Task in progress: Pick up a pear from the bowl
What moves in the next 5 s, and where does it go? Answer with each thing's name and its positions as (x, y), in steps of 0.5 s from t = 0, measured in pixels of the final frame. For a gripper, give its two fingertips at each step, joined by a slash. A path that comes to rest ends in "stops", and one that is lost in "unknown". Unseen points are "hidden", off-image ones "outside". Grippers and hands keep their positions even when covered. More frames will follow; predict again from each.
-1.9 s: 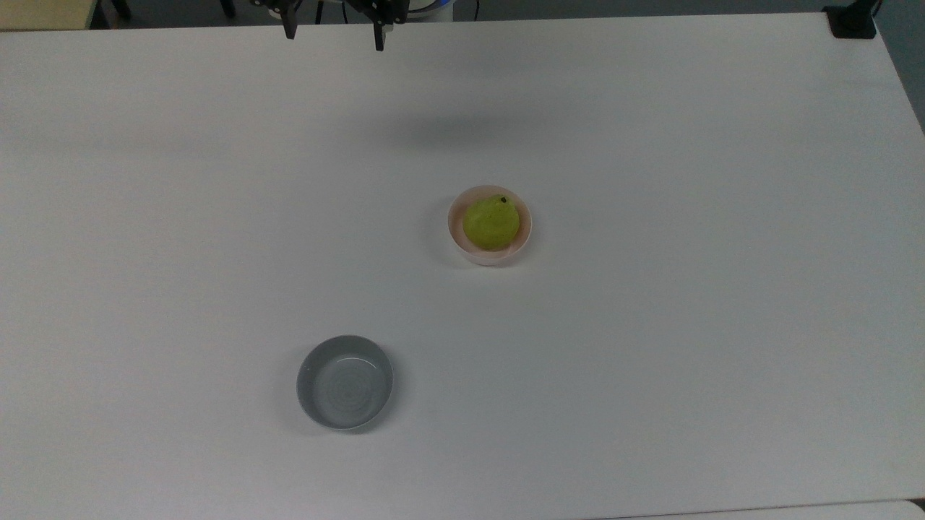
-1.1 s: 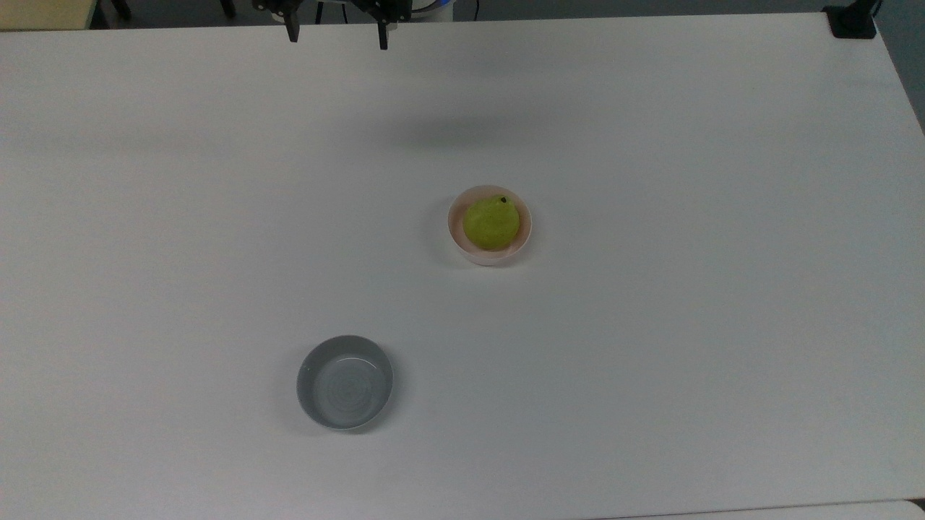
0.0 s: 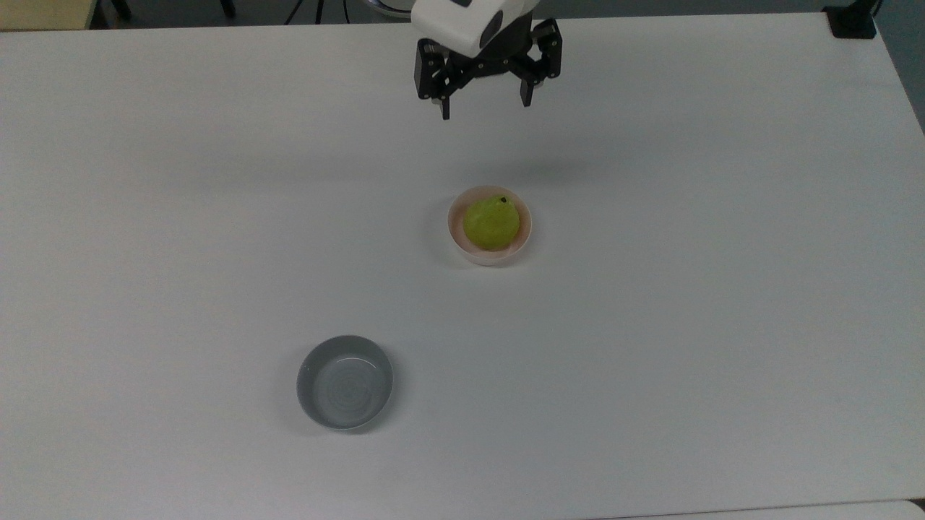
green pear: (491, 222) (491, 222) (491, 222) (491, 222) (491, 223) (490, 225) (489, 227) (488, 228) (489, 218) (488, 181) (455, 166)
gripper: (449, 112)/(524, 100) (457, 167)/(525, 155) (465, 197)/(528, 184) (459, 212)/(519, 199) (458, 219)/(516, 206) (458, 225)/(516, 212) (460, 231)/(517, 218) (464, 231)/(514, 219) (465, 229)/(515, 217) (463, 184)/(519, 173) (440, 162)/(501, 154)

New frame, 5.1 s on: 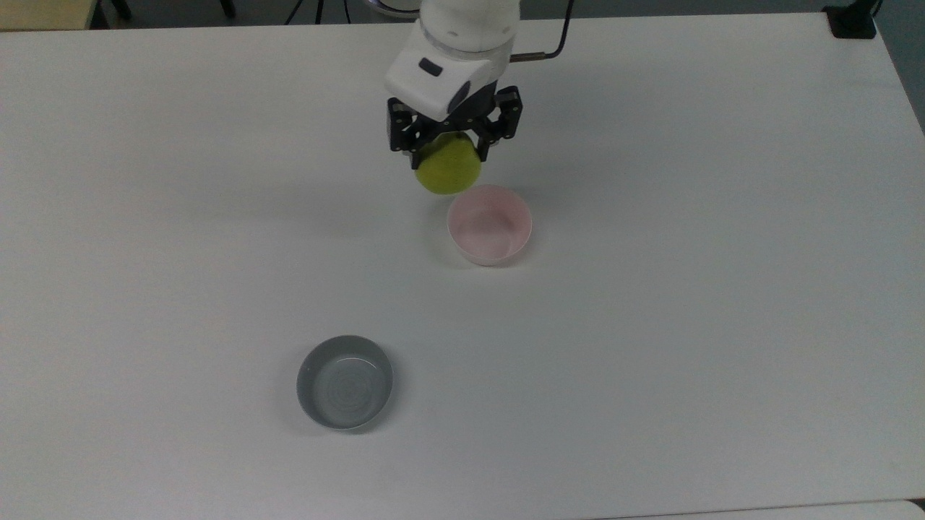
green pear: (448, 163) (345, 167) (333, 192) (338, 216) (345, 237) (347, 246) stops
gripper: (421, 164)/(482, 157) (310, 166)/(374, 162) (300, 189)/(363, 186) (307, 219)/(366, 215) (314, 241)/(370, 237) (317, 246)/(372, 241) (317, 247)/(375, 242) (315, 247)/(377, 241) (302, 224)/(371, 219) (285, 131)/(362, 130) (301, 91)/(381, 100)

